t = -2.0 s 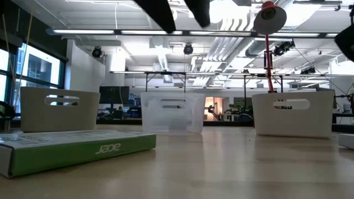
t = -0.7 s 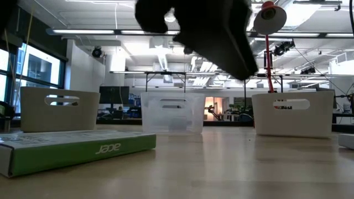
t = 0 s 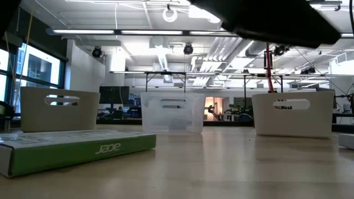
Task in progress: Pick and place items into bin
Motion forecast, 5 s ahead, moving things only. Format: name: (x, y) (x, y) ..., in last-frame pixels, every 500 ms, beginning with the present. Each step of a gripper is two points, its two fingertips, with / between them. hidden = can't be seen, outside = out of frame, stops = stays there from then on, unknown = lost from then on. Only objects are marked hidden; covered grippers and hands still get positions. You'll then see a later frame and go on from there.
flat white card reader box: (348, 142) (348, 142) (348, 142) (347, 142) (338, 143) (329, 145) (327, 145) (325, 146) (324, 146) (322, 146) (314, 146)
robot's left gripper: (319, 32)/(334, 25) (352, 64)/outside (348, 74)/outside (321, 116)/(329, 123) (312, 124)/(317, 130) (318, 112)/(331, 114) (313, 104)/(329, 109) (309, 98)/(338, 98) (314, 97)/(349, 97) (310, 122)/(348, 127) (270, 137)/(286, 153)

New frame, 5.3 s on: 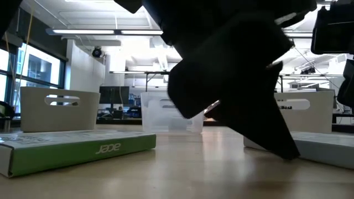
flat white card reader box: (309, 146) (305, 147) (303, 147) (305, 146) (308, 146) (312, 146) (317, 146) (318, 147) (320, 147) stops
robot's left gripper: (271, 140)/(280, 160) (272, 122)/(280, 142) (276, 89)/(302, 81) (232, 120)/(261, 110) (268, 141)/(314, 132) (264, 137)/(295, 135) (263, 137)/(287, 139) (264, 136)/(288, 138) (262, 135)/(282, 139) (278, 103)/(303, 97) (290, 97)/(322, 90)
robot's right gripper: (351, 101)/(351, 102) outside (349, 133)/(349, 134) outside outside outside outside outside outside outside outside

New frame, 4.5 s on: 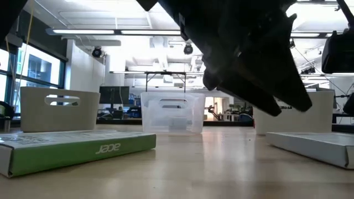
flat white card reader box: (321, 147) (322, 147) (325, 148) (324, 146) (323, 141) (322, 135) (318, 128) (313, 123) (312, 119) (309, 114) (306, 104)
robot's left gripper: (278, 103)/(303, 97) (290, 97)/(322, 90) (294, 120)/(329, 117) (289, 126)/(321, 128) (279, 129)/(307, 136) (289, 124)/(318, 132) (291, 118)/(318, 127) (284, 94)/(306, 98) (288, 91)/(309, 95) (277, 43)/(293, 42) (242, 64)/(247, 69)
robot's right gripper: outside outside outside outside outside outside outside/(351, 128) (344, 112)/(340, 123) (347, 114)/(343, 125) (340, 111)/(336, 121) (348, 103)/(342, 114)

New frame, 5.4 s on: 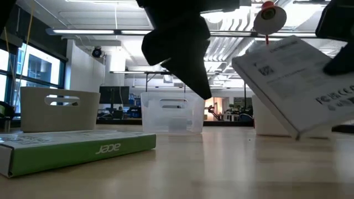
flat white card reader box: (302, 87) (301, 85) (299, 84) (297, 67) (294, 10) (295, 5) (289, 18) (287, 34) (287, 61) (289, 76) hidden
robot's left gripper: (207, 78)/(208, 88) (187, 82)/(185, 93) (152, 72)/(149, 86) (143, 67)/(141, 82) (140, 66)/(137, 81) (139, 66)/(137, 81) (140, 65)/(138, 80) (141, 65)/(139, 80) (142, 64)/(140, 79) (143, 63)/(142, 78) (145, 62)/(145, 77)
robot's right gripper: (328, 76)/(325, 82) (326, 72)/(323, 77) (323, 72)/(321, 77) (319, 66)/(317, 71) (318, 3)/(315, 9) (312, 3)/(310, 7) (304, 17)/(303, 20) (299, 33)/(299, 35) (297, 60)/(297, 62) (299, 75)/(300, 77) (296, 84)/(298, 86)

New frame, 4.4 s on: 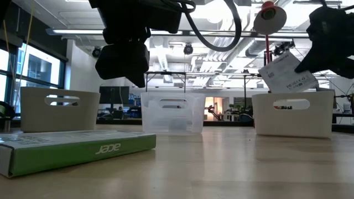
green and white Acer box: (65, 149) (65, 149) (65, 149) (65, 149) (65, 149) (65, 149) (65, 149) (65, 149) (100, 153) (226, 156) (278, 155)
robot's left gripper: (142, 64)/(141, 79) (145, 62)/(145, 77) (145, 62)/(145, 77) (147, 62)/(144, 77) (166, 41)/(162, 54) (143, 32)/(129, 42) (95, 59)/(73, 70) (57, 120)/(2, 137) (99, 124)/(56, 140) (170, 124)/(153, 136) (186, 122)/(177, 131)
robot's right gripper: (297, 72)/(298, 74) (296, 83)/(297, 84) (297, 84)/(302, 89) (282, 64)/(284, 70) (284, 31)/(281, 40) (300, 8)/(290, 21) (320, 22)/(303, 38) (332, 26)/(311, 43) (332, 20)/(311, 37) outside outside

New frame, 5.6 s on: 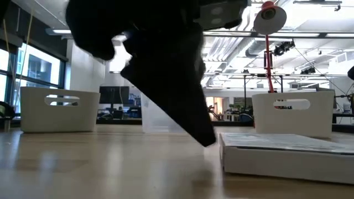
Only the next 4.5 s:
green and white Acer box: (290, 155) (261, 107) (252, 107) (312, 128) (320, 149) (320, 149) (322, 148) (321, 147) (319, 145) (314, 144)
robot's left gripper: (209, 122)/(208, 127) (234, 138)/(245, 148) (237, 134)/(245, 143) (257, 79)/(269, 78) (283, 81)/(308, 78) (300, 107)/(336, 111) (298, 113)/(334, 119) (289, 117)/(320, 126) (280, 121)/(307, 132) (278, 123)/(305, 134)

